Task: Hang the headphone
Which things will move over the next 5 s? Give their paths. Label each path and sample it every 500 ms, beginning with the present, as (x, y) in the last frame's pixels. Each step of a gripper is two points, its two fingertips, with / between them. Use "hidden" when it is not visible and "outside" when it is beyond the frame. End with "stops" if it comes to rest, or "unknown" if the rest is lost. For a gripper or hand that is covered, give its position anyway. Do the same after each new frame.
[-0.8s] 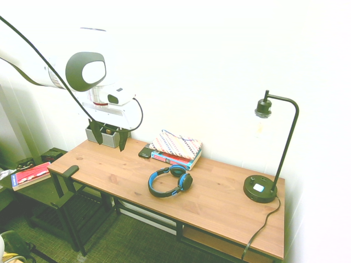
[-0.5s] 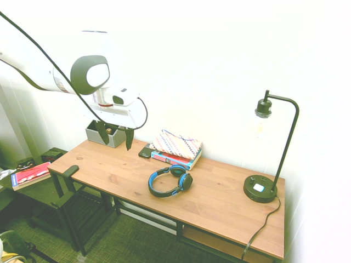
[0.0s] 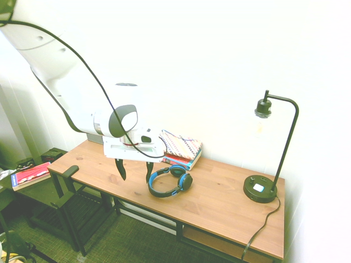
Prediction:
black and blue headphones: (171, 181) (171, 181) (171, 181) (171, 181) (171, 181) (171, 186) (140, 169) (108, 181) (77, 192) (53, 202) (61, 202)
gripper: (148, 180)/(127, 178) (160, 180)/(140, 178) (163, 180)/(144, 178) (160, 183)/(146, 181) (155, 186)/(148, 185) (154, 186)/(154, 186) (118, 162)/(117, 162) (47, 176)/(46, 175) (34, 195)/(33, 194) (45, 191)/(44, 191) (56, 192)/(56, 192)

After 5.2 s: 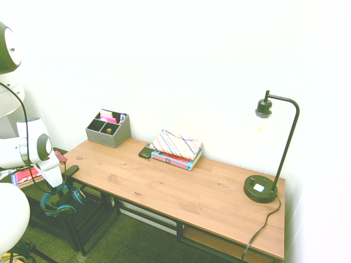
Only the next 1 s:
black and blue headphones: (64, 202) (70, 210) (72, 208)
gripper: (55, 192)/(55, 192) (57, 191)/(53, 188) (76, 165)/(65, 162)

